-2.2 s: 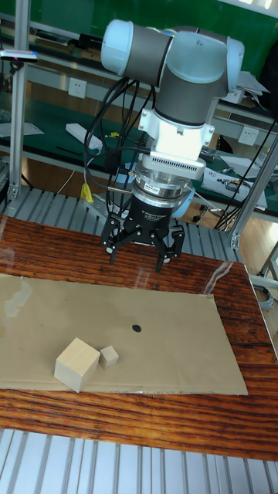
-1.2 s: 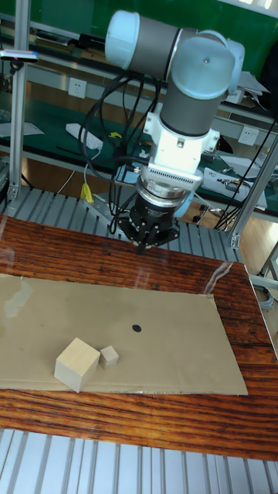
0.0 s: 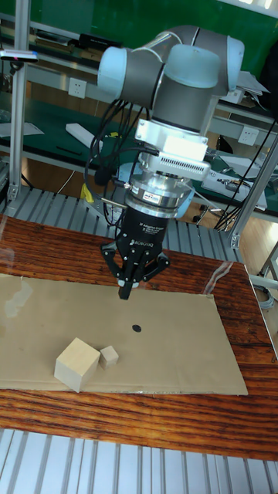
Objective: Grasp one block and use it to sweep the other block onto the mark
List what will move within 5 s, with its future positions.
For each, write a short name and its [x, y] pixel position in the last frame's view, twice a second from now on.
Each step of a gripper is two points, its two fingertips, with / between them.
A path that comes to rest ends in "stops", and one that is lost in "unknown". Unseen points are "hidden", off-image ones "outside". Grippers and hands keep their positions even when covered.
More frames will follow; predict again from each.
black two-finger gripper: [122, 298]/[126, 299] [124, 294]/[128, 295] [123, 291]/[127, 292] [117, 294]/[121, 294] [110, 300]/[114, 301] [103, 307]/[108, 308] [92, 307]/[107, 304] [71, 309]/[108, 298] [70, 318]/[109, 302] [73, 330]/[110, 312] [69, 331]/[106, 313]

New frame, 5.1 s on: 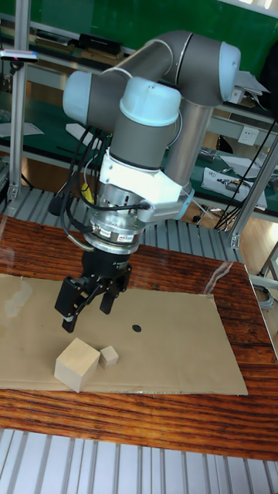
large wooden cube: [77, 364] [77, 364] [77, 364] [77, 364] [77, 364] [77, 364] [78, 364] [79, 363] [80, 364] [82, 365] [85, 364]
black two-finger gripper: [69, 332]/[105, 313] [66, 343]/[98, 319] [65, 356]/[95, 329] [65, 372]/[94, 343] [67, 377]/[95, 347] [69, 378]/[95, 349] [71, 378]/[93, 351] [73, 379]/[92, 352] [74, 379]/[95, 353] [75, 380]/[97, 354] [79, 381]/[103, 355]

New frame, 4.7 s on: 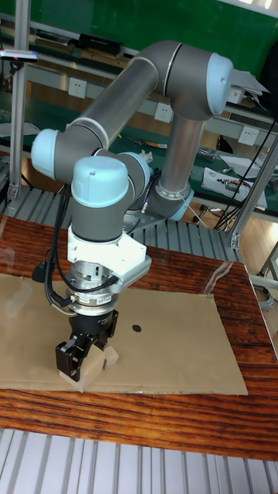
large wooden cube: [82, 365] [86, 363] [90, 362] [94, 360] [94, 360] [93, 360] [93, 360] [93, 360] [93, 361] [93, 361] [95, 363]
small wooden cube: [109, 358] [114, 358] [119, 358] [123, 359] stops
black two-finger gripper: [75, 380]/[98, 354] [82, 382]/[106, 356] [88, 383]/[113, 358] [93, 384]/[119, 359] [92, 382]/[119, 358] [91, 381]/[119, 356] [89, 379]/[117, 354] [87, 377]/[114, 352] [87, 374]/[111, 350] [86, 372]/[109, 349] [89, 375]/[111, 351]

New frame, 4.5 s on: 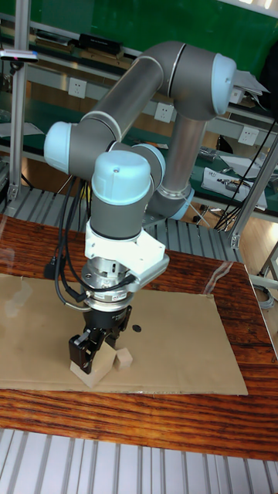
large wooden cube: [93, 361] [95, 363] [97, 365] [103, 367] [110, 367] [116, 368] [116, 357] [117, 346] [118, 348] [120, 357] [121, 362]
small wooden cube: [123, 359] [123, 359] [123, 359] hidden hidden hidden hidden [136, 336] hidden hidden hidden
black two-finger gripper: [86, 372]/[109, 349] [89, 375]/[111, 351] [91, 378]/[114, 354] [97, 379]/[119, 355] [103, 380]/[126, 356] [110, 380]/[131, 356] [111, 369]/[132, 345] [112, 359]/[132, 335] [113, 360]/[133, 336] [115, 370]/[134, 346] [116, 375]/[135, 350]

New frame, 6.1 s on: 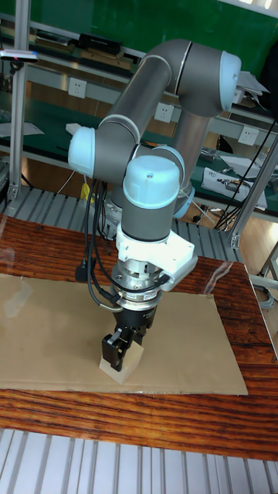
large wooden cube: [122, 356] [121, 356] [121, 355] [120, 354] [121, 353] [122, 352] [123, 350] [125, 347] [126, 345] stops
small wooden cube: hidden hidden hidden [136, 336] hidden hidden hidden hidden hidden hidden [138, 328]
black two-finger gripper: [117, 370]/[136, 346] [116, 369]/[136, 345] [116, 368]/[135, 344] [116, 368]/[135, 343] [116, 367]/[136, 343] [117, 367]/[137, 343] [117, 366]/[138, 341] [119, 362]/[140, 338] [120, 359]/[141, 336] [120, 357]/[142, 333] [117, 358]/[140, 331]

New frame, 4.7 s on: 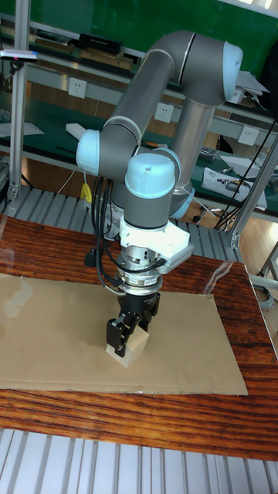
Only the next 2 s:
large wooden cube: [127, 342] [125, 343] [123, 345] [121, 347] [120, 348]
black two-finger gripper: [120, 356]/[142, 333] [115, 360]/[139, 330] [108, 356]/[134, 328] [100, 352]/[129, 325] [97, 351]/[127, 324]

